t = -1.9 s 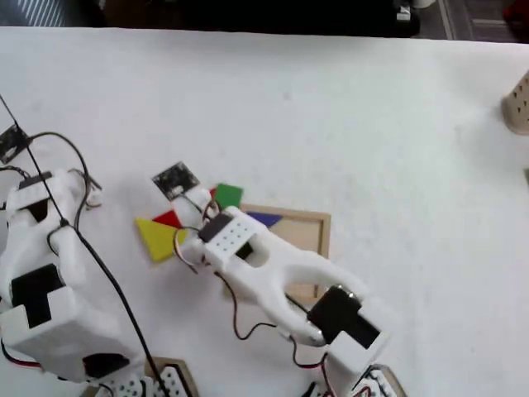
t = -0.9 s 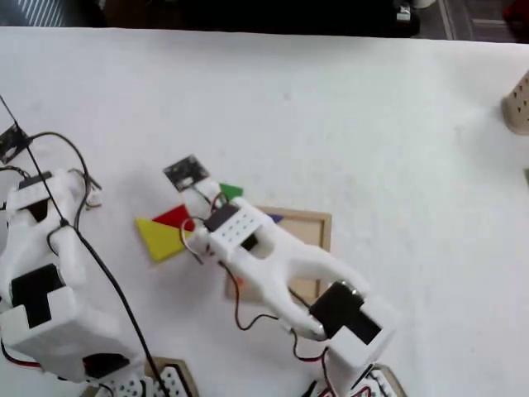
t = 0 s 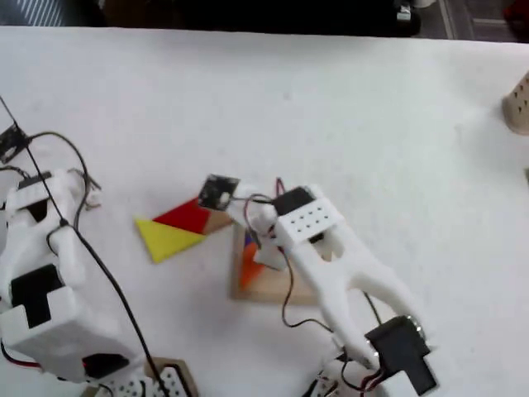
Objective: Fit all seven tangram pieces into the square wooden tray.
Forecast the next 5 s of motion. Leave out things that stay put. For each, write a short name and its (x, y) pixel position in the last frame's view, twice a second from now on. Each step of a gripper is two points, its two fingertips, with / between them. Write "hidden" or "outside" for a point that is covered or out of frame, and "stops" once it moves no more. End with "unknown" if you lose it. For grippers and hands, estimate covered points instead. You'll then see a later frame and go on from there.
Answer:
small blue triangle: hidden hidden hidden (282, 247) (279, 246) (282, 243) (283, 241) (279, 246) (274, 250) stops
right gripper: (279, 262)/(284, 246) (286, 263)/(292, 248) (288, 262)/(300, 249) (294, 264)/(308, 253) (293, 260)/(310, 249) (301, 233)/(318, 224) (296, 227)/(313, 218) (290, 234)/(307, 224) (284, 241)/(300, 230) (282, 246)/(296, 235) (283, 250)/(297, 239)

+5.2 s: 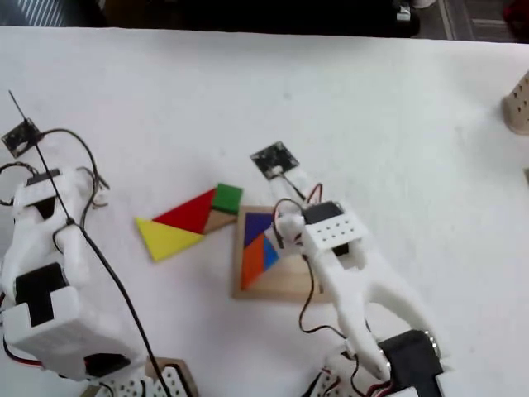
right gripper: (283, 251)/(298, 240) (281, 265)/(294, 253) (278, 279)/(291, 265) (277, 277)/(290, 264) (263, 278)/(273, 263) (235, 267)/(240, 249) (225, 250)/(230, 229) (222, 241)/(225, 216) (223, 240)/(219, 213) (225, 241)/(220, 214) (223, 242)/(219, 217)

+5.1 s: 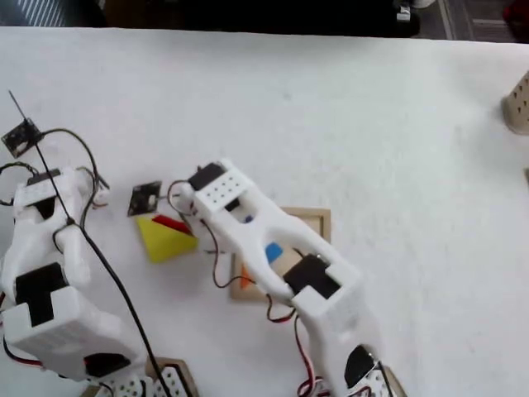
left gripper: (77, 205)/(90, 195) (77, 205)/(90, 195) (77, 205)/(90, 195) (77, 205)/(90, 195) (77, 205)/(90, 195) (77, 205)/(90, 195) (77, 205)/(90, 195) (77, 205)/(90, 195) (82, 202)/(95, 194) (138, 198)/(151, 194) (246, 200)/(261, 201)
right gripper: (222, 242)/(218, 218) (217, 240)/(217, 221) (215, 239)/(214, 221) (215, 238)/(218, 220) (249, 222)/(259, 207) (294, 216)/(312, 214) (290, 222)/(308, 226) (293, 224)/(313, 226) (329, 222)/(351, 223) (367, 224)/(389, 231) (376, 222)/(397, 230)

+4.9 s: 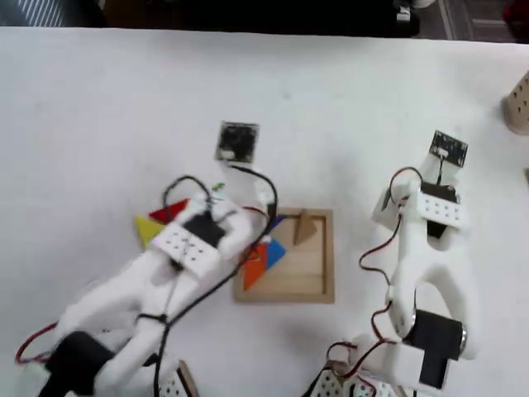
left gripper: (242, 198)/(257, 199) (271, 211)/(286, 213) (292, 221)/(307, 227) (299, 227)/(313, 234) (296, 225)/(309, 230) (287, 219)/(300, 222) (285, 219)/(299, 222) (294, 225)/(308, 228) (292, 224)/(305, 229) (243, 209)/(256, 212) (111, 199)/(124, 195)
right gripper: (377, 222)/(398, 231) (372, 221)/(393, 229) (369, 220)/(390, 227) (368, 220)/(389, 227) (368, 220)/(388, 227) (368, 220)/(388, 227) (367, 221)/(387, 228) (364, 222)/(385, 228) (363, 222)/(384, 228) (362, 222)/(384, 227) (345, 221)/(366, 224)

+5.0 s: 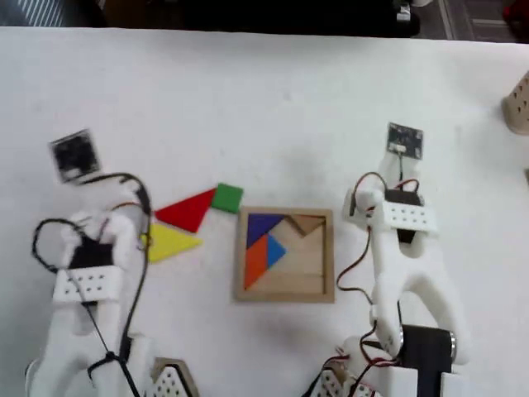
green square: (227, 198) (227, 198) hidden hidden hidden hidden hidden (293, 227) (293, 233) stops
left gripper: (113, 200)/(126, 196) (78, 188)/(89, 179) (76, 190)/(88, 181) (75, 192)/(86, 182) (74, 193)/(85, 183) (74, 193)/(85, 183) (74, 193)/(85, 183) (74, 193)/(85, 183) (74, 193)/(85, 183) (74, 193)/(85, 183) (125, 197)/(137, 191)
right gripper: (350, 220)/(372, 224) (265, 232)/(283, 217) (240, 221)/(254, 198) (225, 215)/(235, 186) (226, 216)/(232, 184) (226, 213)/(232, 186) (243, 215)/(256, 192) (277, 232)/(295, 213) (284, 243)/(303, 224) (292, 245)/(313, 224) (312, 241)/(336, 226)

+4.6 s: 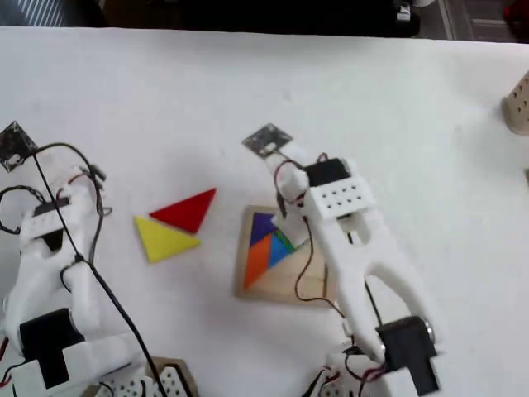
left gripper: (74, 193)/(85, 183) (138, 198)/(150, 194) (202, 204)/(215, 204) (254, 217)/(267, 221) (280, 231)/(293, 237) (287, 231)/(301, 238) (285, 233)/(299, 240) (281, 233)/(295, 241) (277, 234)/(291, 242) (281, 231)/(296, 239) (281, 227)/(295, 235)
right gripper: (293, 246)/(316, 224) (317, 240)/(341, 227) (340, 234)/(367, 230) (355, 231)/(383, 232) (354, 230)/(382, 231) (353, 230)/(382, 231) (352, 230)/(380, 231) stops

